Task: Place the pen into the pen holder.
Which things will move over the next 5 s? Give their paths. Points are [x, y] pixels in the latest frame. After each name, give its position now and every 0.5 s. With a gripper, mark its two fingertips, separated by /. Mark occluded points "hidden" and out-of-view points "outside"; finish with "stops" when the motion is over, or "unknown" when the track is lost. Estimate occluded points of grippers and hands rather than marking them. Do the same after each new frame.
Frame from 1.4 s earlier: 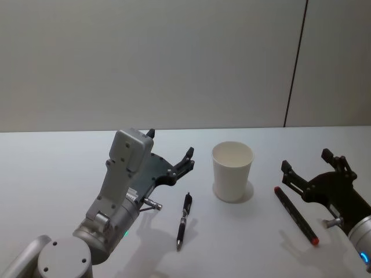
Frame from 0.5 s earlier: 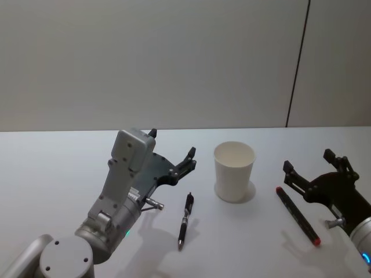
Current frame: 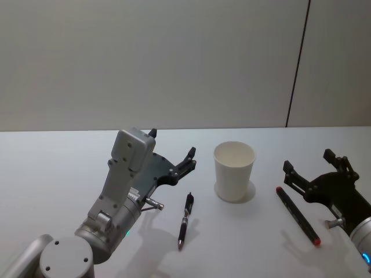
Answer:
black marker with red ends: [297, 215] [297, 215] [297, 215] [297, 215] [297, 215] [297, 215] [297, 215] [297, 215] [297, 215] [297, 215] [299, 208]
robot's right gripper: [285, 166]/[323, 153] [283, 159]/[322, 147] [286, 157]/[323, 148] [283, 164]/[317, 158] [274, 172]/[307, 168] [273, 184]/[306, 180] [272, 193]/[304, 188] [270, 195]/[301, 190] [272, 195]/[295, 191] [280, 195]/[288, 193] [283, 194]/[288, 193]

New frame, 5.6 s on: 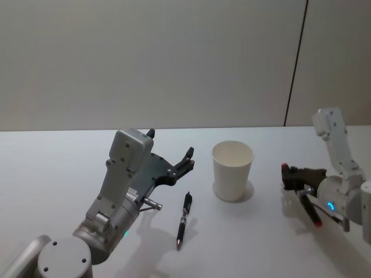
black marker with red ends: [301, 195] [300, 173] [291, 149] [272, 124] [252, 108] [238, 109] [240, 125] [242, 141] [245, 158] [239, 158] [239, 159]
robot's right gripper: [285, 173]/[291, 172] [283, 149]/[289, 147] [273, 124]/[279, 121] [253, 97]/[259, 94] [233, 84]/[239, 80] [220, 87]/[225, 83] [205, 95]/[216, 86] [196, 101]/[220, 83] [198, 102]/[228, 80] [215, 104]/[248, 83] [238, 109]/[275, 90]

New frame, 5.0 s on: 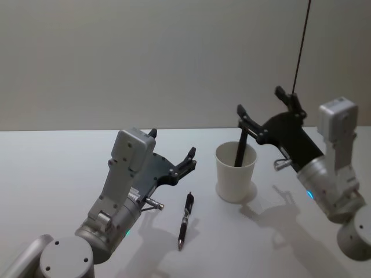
robot's left gripper: [152, 134]/[189, 152] [152, 133]/[189, 152] [152, 133]/[189, 152] [152, 133]/[189, 152] [153, 136]/[190, 155] [154, 151]/[190, 169] [152, 168]/[187, 184] [155, 184]/[190, 200] [161, 204]/[195, 219] [164, 213]/[196, 228] [171, 220]/[190, 228]
robot's right gripper: [238, 109]/[275, 90] [265, 120]/[305, 105] [290, 128]/[333, 118] [310, 134]/[355, 129] [316, 137]/[361, 132] stops

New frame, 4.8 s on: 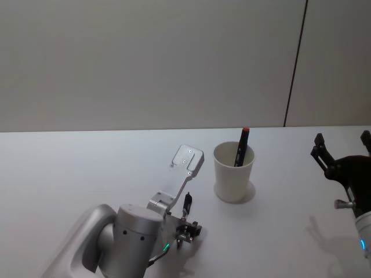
black and silver click pen: [184, 221] [184, 221] [184, 220] [184, 217] [183, 205] [170, 179] [159, 151] [169, 125] [183, 110] [199, 107] [217, 120]
robot's left gripper: [167, 217]/[192, 228] [173, 223]/[188, 228] [175, 224]/[185, 227] [178, 221]/[183, 223] [176, 211]/[181, 213] [161, 186]/[167, 188] [152, 159]/[158, 161] [161, 137]/[167, 138] [174, 124]/[180, 126] [191, 122]/[196, 124] [207, 132]/[212, 137]

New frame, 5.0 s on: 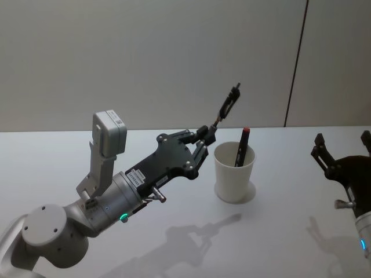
black and silver click pen: [217, 120] [222, 125] [226, 129] stops
robot's left gripper: [207, 132]/[212, 137] [212, 139]/[217, 143] [214, 141]/[218, 146] stops
robot's right gripper: [319, 138]/[364, 134] [319, 138]/[364, 134] [307, 138]/[351, 131] [284, 139]/[324, 127] [256, 143]/[291, 126] [233, 136]/[262, 118] [227, 122]/[253, 107] [226, 113]/[244, 103] [232, 108]/[238, 105] [232, 106]/[236, 104] [232, 104]/[236, 102]

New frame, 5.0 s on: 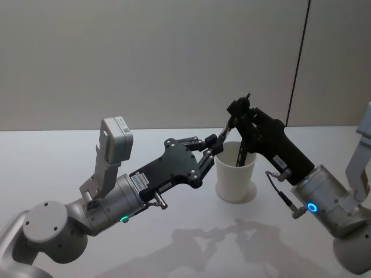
black and silver click pen: [227, 129] [231, 129] [235, 128] [239, 127] [249, 123] [254, 115] [254, 113] [237, 140] [223, 162] stops
robot's left gripper: [214, 141]/[219, 146] [212, 136]/[225, 151] [207, 130]/[231, 158] stops
robot's right gripper: [232, 104]/[236, 102] [233, 102]/[237, 100] [234, 100]/[238, 98] [237, 99]/[241, 97] [247, 96]/[253, 93] [253, 87]/[258, 84] [248, 83]/[254, 80] [237, 87]/[242, 83] [219, 96]/[238, 84] [211, 102]/[243, 82] [219, 96]/[253, 77]

